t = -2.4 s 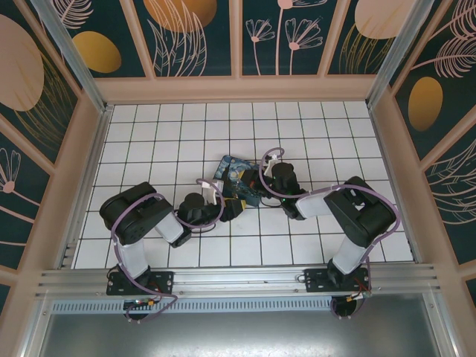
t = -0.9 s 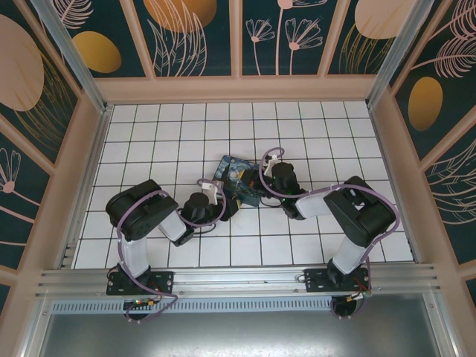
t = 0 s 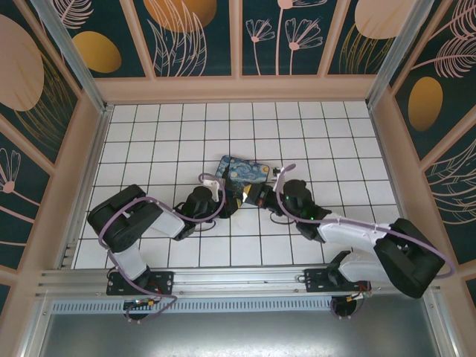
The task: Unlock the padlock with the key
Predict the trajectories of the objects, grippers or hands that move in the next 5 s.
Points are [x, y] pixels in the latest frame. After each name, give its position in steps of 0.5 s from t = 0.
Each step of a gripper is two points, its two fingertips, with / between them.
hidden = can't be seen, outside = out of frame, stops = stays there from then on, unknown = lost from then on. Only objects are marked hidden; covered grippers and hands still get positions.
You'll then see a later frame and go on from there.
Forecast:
small blue padlock: [237, 202] [241, 204] [245, 205] stops
small silver keys on a ring: [244, 196] [255, 221] [253, 222] [252, 222] [251, 222] [251, 216] stops
robot's right gripper: [246, 188]/[246, 189] [257, 215]/[257, 215] [255, 217]/[255, 217] [255, 217]/[255, 217] [254, 215]/[254, 215] [254, 210]/[254, 210] [253, 210]/[253, 210] [254, 210]/[254, 210] stops

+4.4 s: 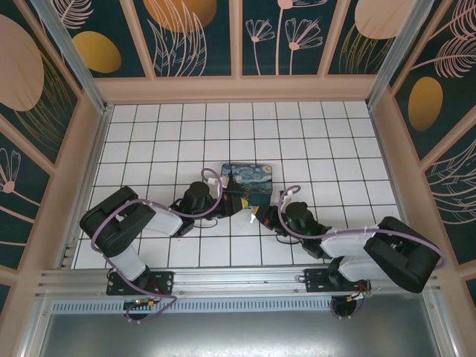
small blue padlock: [247, 206] [247, 206] [245, 208] [245, 207] [245, 207] [246, 206] [246, 206] [245, 204] [245, 201] [244, 198] [242, 197]

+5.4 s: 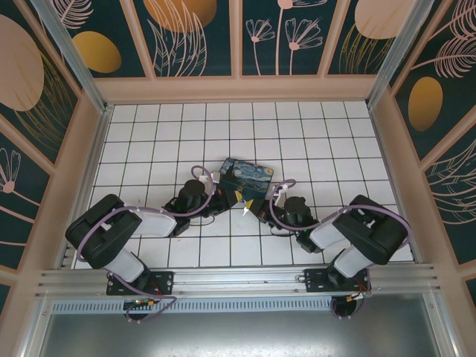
blue Starry Night tin box: [245, 180] [244, 179] [243, 181] [242, 182] [241, 183] [240, 181] [240, 180] [238, 180] stops
small blue padlock: [241, 199] [239, 197] [240, 198] [241, 199] [241, 199] [239, 195] [237, 193] [235, 192] stops
small silver keys on a ring: [245, 208] [244, 208] [246, 206] [247, 205] [249, 205] [252, 206] [255, 205] [251, 200] [246, 198] [243, 196] [242, 195]
robot's right gripper: [247, 203]/[247, 203] [246, 202]/[246, 202] [248, 201]/[248, 201] [250, 198]/[250, 198] [250, 199]/[250, 199] [247, 199]/[247, 199] [260, 200]/[260, 200] [255, 198]/[255, 198] [250, 195]/[250, 195] [247, 192]/[247, 192] [246, 192]/[246, 192]

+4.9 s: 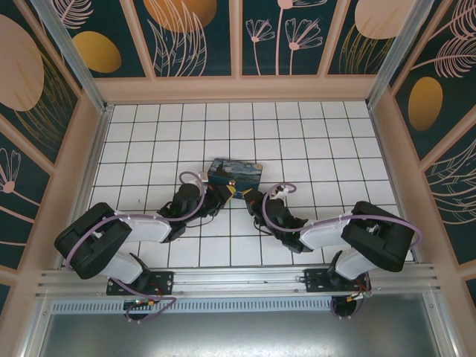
blue Starry Night tin box: [235, 179] [232, 178] [229, 176] [226, 177] [225, 176] [224, 176] stops
small blue padlock: [234, 191] [232, 190] [230, 190] [228, 188] [227, 186] stops
small silver keys on a ring: [241, 195] [239, 194] [237, 193] [235, 192] [233, 190] stops
robot's left gripper: [233, 192]/[234, 191] [231, 191]/[231, 190] [229, 190]/[230, 189] [228, 188]/[228, 187] stops
robot's right gripper: [246, 192]/[246, 192] [243, 191]/[243, 191] [241, 191]/[241, 191] [239, 189]/[239, 189] [237, 188]/[237, 188] [238, 186]/[238, 186] [238, 186]/[238, 186] [238, 185]/[238, 185] [237, 184]/[237, 184] stops

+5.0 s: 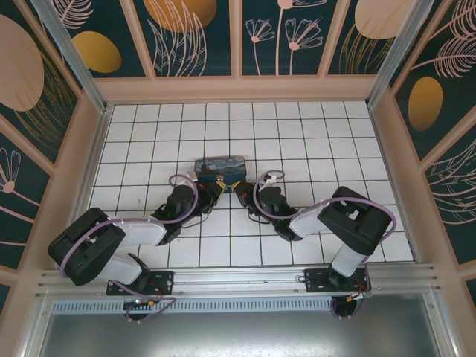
blue Starry Night tin box: [221, 175] [220, 174] [219, 174] [224, 175] [231, 176] stops
small blue padlock: [224, 187] [224, 187] [223, 187] [228, 190] [232, 193] [233, 194] [233, 195] hidden [233, 194] [233, 200] [234, 200]
small silver keys on a ring: [231, 189] [229, 190] [227, 190] [232, 193] hidden hidden hidden hidden [237, 203] stops
robot's left gripper: [224, 187]/[225, 186] [221, 186]/[221, 185] [220, 186]/[221, 185] [230, 192]/[231, 191] [232, 194]/[233, 193] [234, 196]/[234, 196] [234, 197]/[234, 196] [233, 195]/[234, 194] [234, 195]/[234, 194] [233, 201]/[234, 200] [228, 209]/[234, 204]
robot's right gripper: [234, 185]/[234, 185] [227, 184]/[227, 184] [226, 182]/[227, 185] [232, 188]/[241, 197] [237, 194]/[250, 194] [242, 204]/[253, 200] [239, 201]/[248, 197] [242, 198]/[242, 198] [239, 199]/[251, 196] [240, 199]/[252, 201] [240, 192]/[251, 197]

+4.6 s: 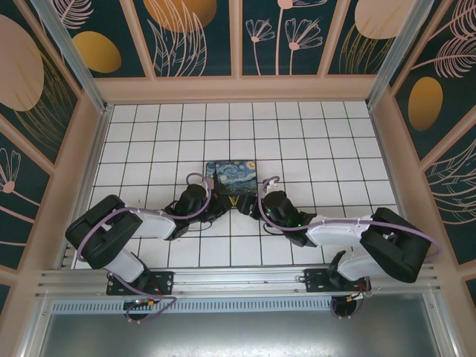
robot's left gripper: [233, 203]/[233, 202] [226, 209]/[235, 203] [212, 189]/[229, 181] [197, 164]/[220, 158] [197, 166]/[220, 160] [200, 169]/[223, 163] [199, 172]/[222, 167] [201, 180]/[223, 175] [203, 186]/[222, 180] stops
robot's right gripper: [239, 198]/[251, 202] [240, 185]/[251, 190] [242, 181]/[253, 185] [240, 196]/[250, 198] [232, 196]/[240, 197] [237, 199]/[237, 199] [249, 202]/[255, 203] [245, 201]/[251, 202] [235, 196]/[241, 197] [233, 199]/[237, 199] [228, 199]/[233, 200]

